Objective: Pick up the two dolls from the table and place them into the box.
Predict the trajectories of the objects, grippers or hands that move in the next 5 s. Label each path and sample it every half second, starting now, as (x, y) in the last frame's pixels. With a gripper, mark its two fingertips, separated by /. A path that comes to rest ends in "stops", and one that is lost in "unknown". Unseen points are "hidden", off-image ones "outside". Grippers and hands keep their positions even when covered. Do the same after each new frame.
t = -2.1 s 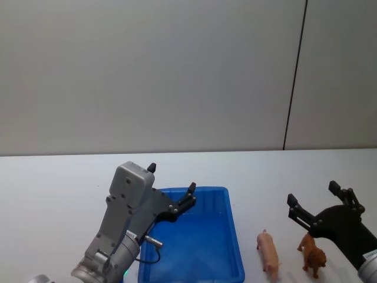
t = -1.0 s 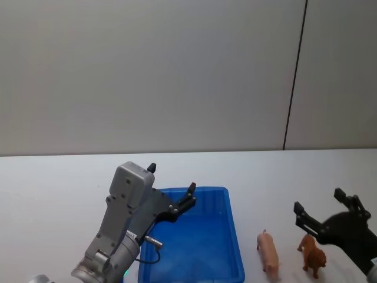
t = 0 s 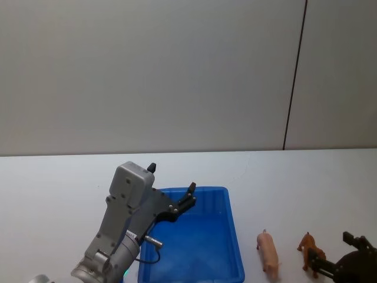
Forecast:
brown toy lion: (312, 254) (312, 254) (311, 251) (309, 235) (286, 218) (248, 207) (215, 222) (187, 255) (181, 262) stops
robot's right gripper: (309, 252)/(343, 236) (302, 262)/(334, 247) (301, 262)/(321, 254) (305, 247)/(319, 241) (288, 213)/(302, 205) (248, 199)/(261, 190) (209, 216)/(231, 200) (218, 220)/(247, 200) (250, 230)/(280, 212) (263, 252)/(294, 237) (259, 263)/(287, 251)

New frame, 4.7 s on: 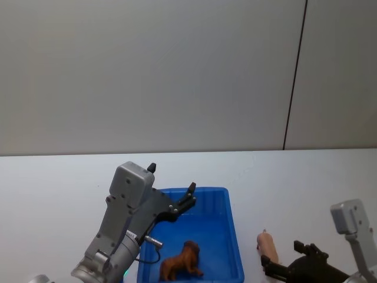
pink toy pig: (268, 254) (268, 252) (267, 239) (262, 218) (239, 194) (204, 216) (170, 237) stops
robot's left gripper: (153, 166)/(191, 184) (153, 166)/(191, 184) (153, 166)/(191, 184) (153, 166)/(191, 184) (153, 166)/(191, 184) (153, 166)/(191, 184) (153, 166)/(191, 184) (153, 167)/(191, 185) (131, 186)/(170, 204) (96, 231)/(137, 246) (80, 255)/(121, 267)
robot's right gripper: (263, 259)/(293, 245) (258, 262)/(281, 253) (261, 254)/(272, 250) (260, 224)/(272, 220) (235, 196)/(247, 191) (209, 210)/(228, 200) (221, 219)/(249, 203) (248, 222)/(277, 205) (256, 223)/(285, 206) (259, 223)/(288, 206) (259, 223)/(288, 206)

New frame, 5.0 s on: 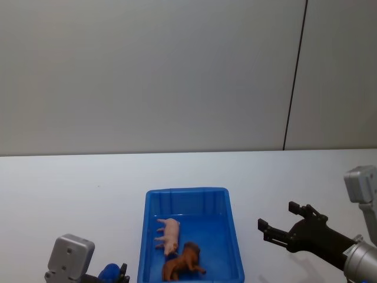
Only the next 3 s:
blue toy figure: (110, 277) (110, 277) (109, 277) (111, 275) (124, 269) (144, 260) (163, 251)
robot's left gripper: (80, 255)/(121, 267) (83, 262)/(123, 274) (93, 267)/(129, 279) (103, 275)/(125, 281) (101, 245)/(119, 252) (124, 203)/(145, 213) (165, 183)/(198, 204)

